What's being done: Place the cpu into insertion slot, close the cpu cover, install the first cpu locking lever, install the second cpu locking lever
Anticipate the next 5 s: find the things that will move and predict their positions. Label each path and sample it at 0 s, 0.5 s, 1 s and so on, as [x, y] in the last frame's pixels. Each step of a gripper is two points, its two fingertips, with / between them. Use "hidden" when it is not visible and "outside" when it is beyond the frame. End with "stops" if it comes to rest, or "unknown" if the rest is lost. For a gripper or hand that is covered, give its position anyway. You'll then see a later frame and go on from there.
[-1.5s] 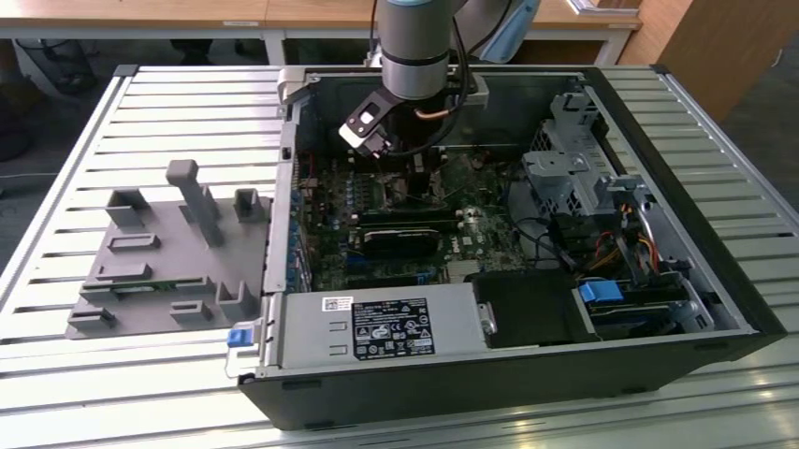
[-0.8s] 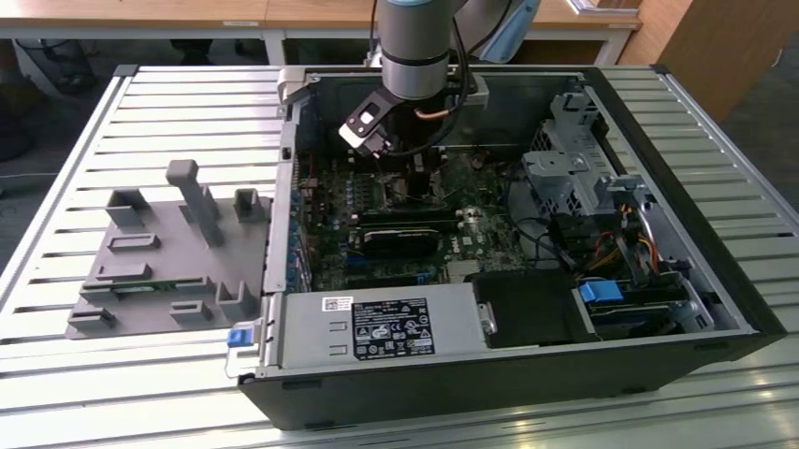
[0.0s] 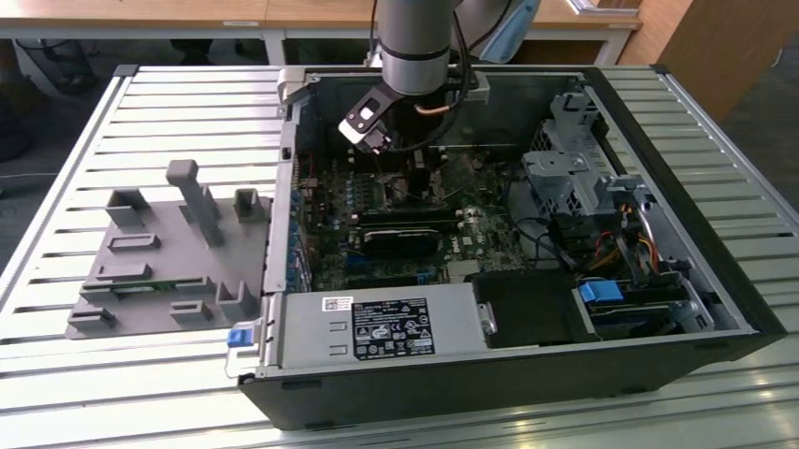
gripper: [413, 206]/[409, 182] [412, 201]/[409, 183] [411, 197]/[410, 187] [411, 193]/[411, 192] [411, 192]/[411, 192] [411, 192]/[411, 192] [411, 191]/[411, 191] [411, 190]/[411, 190] [411, 188]/[411, 188] stops

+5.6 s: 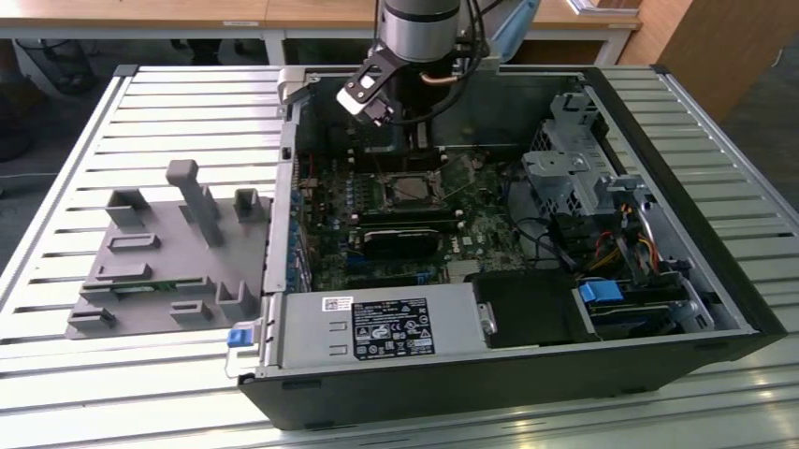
gripper: [413, 174]/[413, 174] [414, 167]/[414, 166] [414, 170]/[414, 169] [417, 172]/[417, 172] [429, 172]/[429, 172] [434, 172]/[434, 172] [441, 172]/[441, 171] [448, 171]/[448, 171] [453, 170]/[452, 170] [457, 170]/[457, 170] [460, 170]/[460, 170]

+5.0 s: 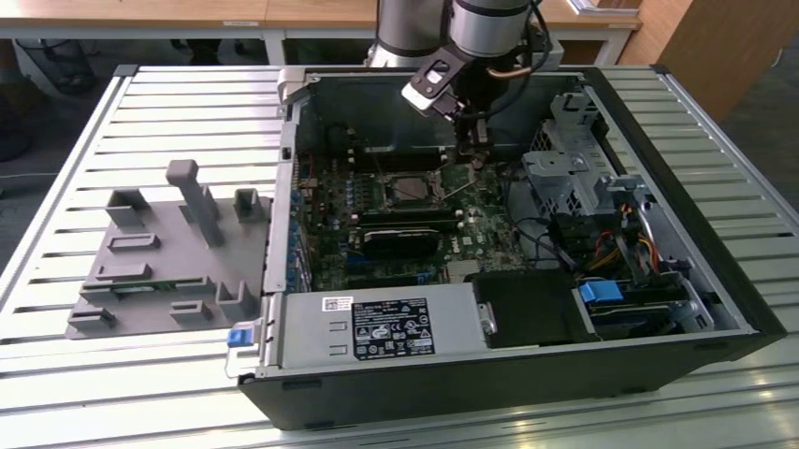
gripper: [460, 170]/[460, 170] [464, 170]/[464, 170] [467, 171]/[467, 171] [470, 171]/[470, 171] [473, 171]/[473, 171] [477, 171]/[477, 170] [480, 170]/[480, 170] stops

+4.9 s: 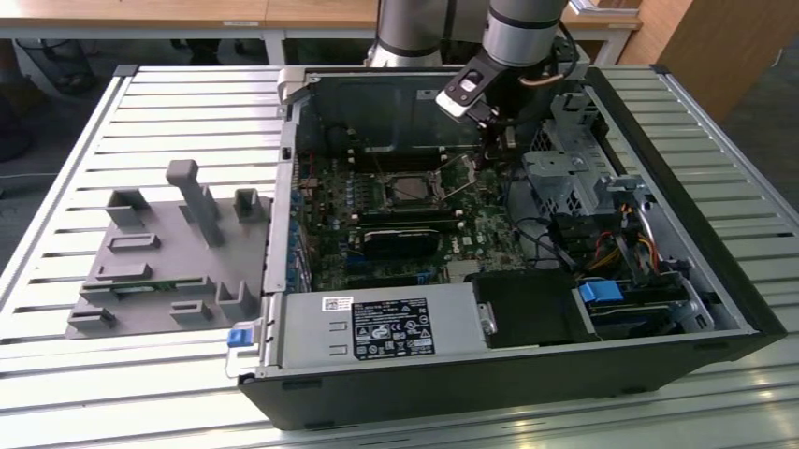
gripper: [483, 174]/[483, 174] [482, 176]/[482, 176] [480, 176]/[479, 176] [477, 176]/[477, 176] [473, 176]/[473, 176] [471, 175]/[471, 175] [470, 174]/[470, 174] [466, 174]/[466, 174] [460, 174]/[460, 174] stops

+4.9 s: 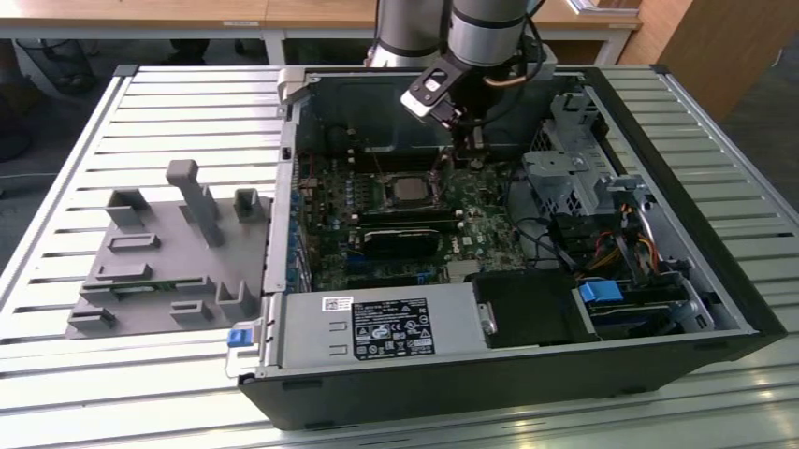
metal cpu cover: [443, 170] [441, 170] [439, 170] [437, 170] [435, 170] [420, 181] [411, 188] stops
gripper: [455, 175]/[455, 174] [452, 175]/[451, 175] [449, 176]/[449, 176] [447, 177]/[447, 176] [445, 178]/[445, 177] [442, 179]/[441, 179] [436, 181]/[436, 181] [425, 182]/[425, 182] [422, 185]/[422, 185] [416, 188]/[416, 188] [408, 190]/[408, 189]

